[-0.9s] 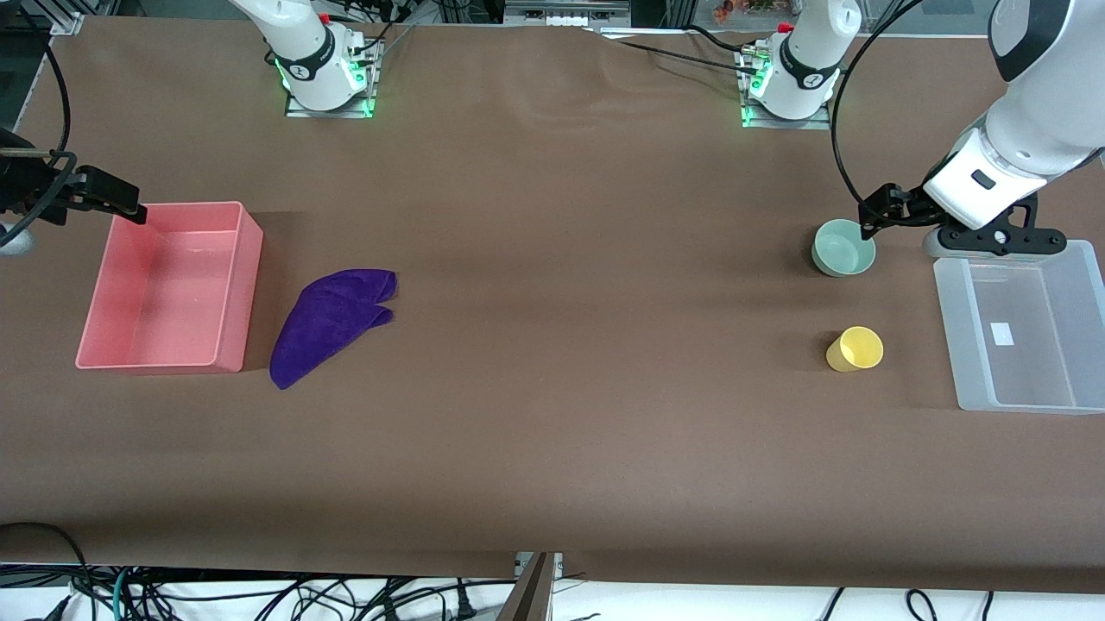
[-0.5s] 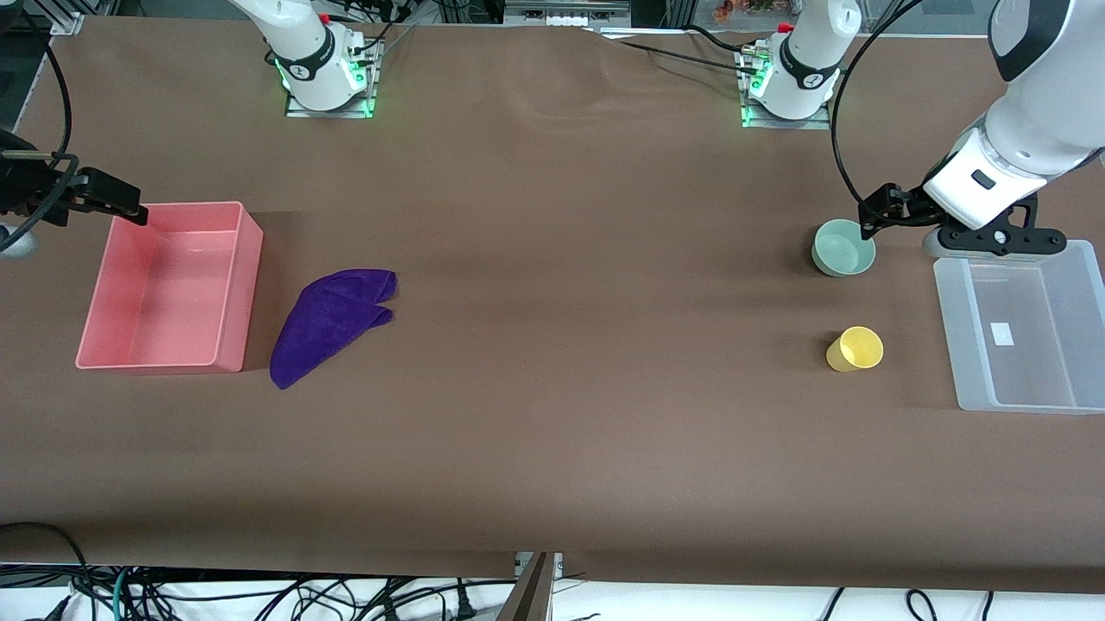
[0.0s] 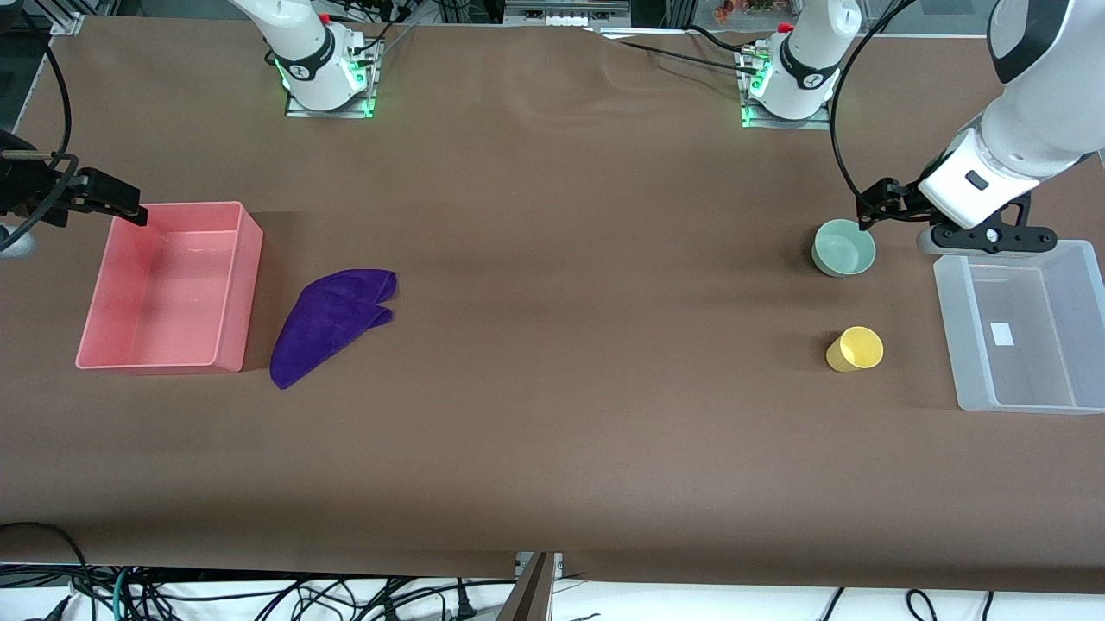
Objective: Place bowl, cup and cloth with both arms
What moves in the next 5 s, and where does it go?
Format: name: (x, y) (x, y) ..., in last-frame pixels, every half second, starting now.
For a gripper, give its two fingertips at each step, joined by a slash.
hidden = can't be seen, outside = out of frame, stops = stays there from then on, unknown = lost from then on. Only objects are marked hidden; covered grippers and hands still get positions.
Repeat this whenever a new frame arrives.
green bowl: (843, 248) (843, 248) (843, 248) (843, 248) (844, 250) (894, 252) (1008, 260) (1020, 311) (1011, 322) (1010, 323) hidden
purple cloth: (330, 321) (330, 321) (330, 321) (330, 321) (330, 321) (330, 321) (328, 319) (323, 321) (206, 281) (167, 268) (164, 266)
robot's left gripper: (864, 224)/(929, 227) (874, 224)/(935, 229) (897, 249)/(947, 261) (871, 252)/(904, 264) (857, 259)/(861, 261) (889, 266)/(890, 266) (1032, 279)/(1034, 280) (1046, 329)/(1048, 329) (1037, 330)/(1063, 340) (987, 334)/(1041, 358) (866, 347)/(907, 355)
robot's right gripper: (68, 219)/(142, 218) (67, 221)/(140, 220) (75, 229)/(147, 228) (143, 286)/(206, 284) (248, 325)/(299, 321) (284, 309)/(329, 306) (305, 302)/(329, 301) (308, 307)/(310, 307) (176, 259)/(178, 259) (95, 237)/(98, 236) (136, 245)/(140, 244)

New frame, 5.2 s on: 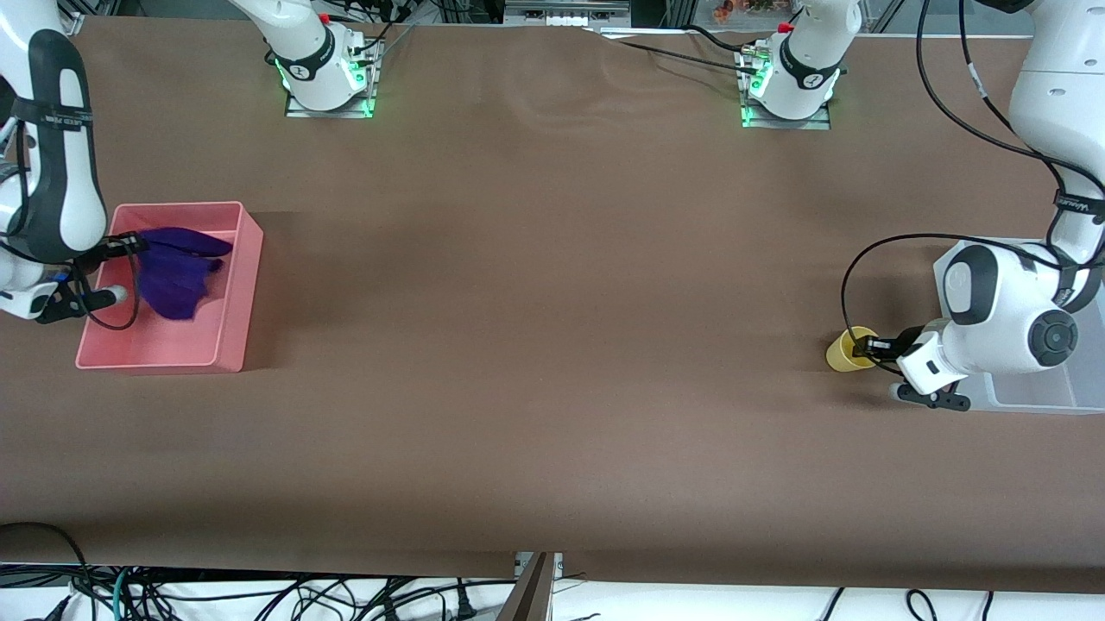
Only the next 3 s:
yellow cup: (853, 348) (868, 350) (948, 317) (1029, 306) (1021, 326) stops
robot's left gripper: (856, 350)/(882, 355) (881, 355)/(883, 355) (970, 320)/(971, 321) (1058, 316)/(1060, 316) (1042, 332)/(1055, 336) (1018, 297)/(1071, 317) (945, 266)/(1009, 284)
robot's right gripper: (135, 247)/(144, 245) (75, 247)/(125, 230) (92, 221)/(158, 197) (82, 227)/(154, 213) (47, 219)/(125, 207) stops

